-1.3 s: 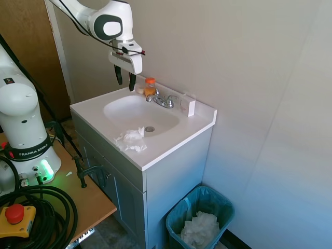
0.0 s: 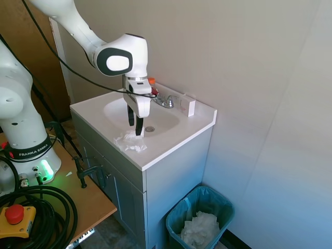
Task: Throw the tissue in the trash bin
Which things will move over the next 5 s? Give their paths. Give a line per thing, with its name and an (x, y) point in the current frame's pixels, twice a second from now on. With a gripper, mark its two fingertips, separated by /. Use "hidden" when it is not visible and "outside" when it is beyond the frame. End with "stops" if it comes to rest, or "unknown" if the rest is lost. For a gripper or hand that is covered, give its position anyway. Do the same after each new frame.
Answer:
crumpled white tissue: (131, 141) (131, 142) (131, 142) (133, 141) (154, 139) (175, 137) (194, 138) (204, 159) (212, 175) (199, 218) (193, 229)
robot gripper: (132, 126)/(138, 135) (129, 134)/(136, 146) (131, 134)/(136, 143) (134, 136)/(136, 140) (155, 131)/(157, 135) (177, 127)/(178, 130) (197, 126)/(198, 129) (208, 149)/(209, 151) (216, 166)/(217, 168) (216, 163)/(218, 170) (221, 143)/(224, 155)

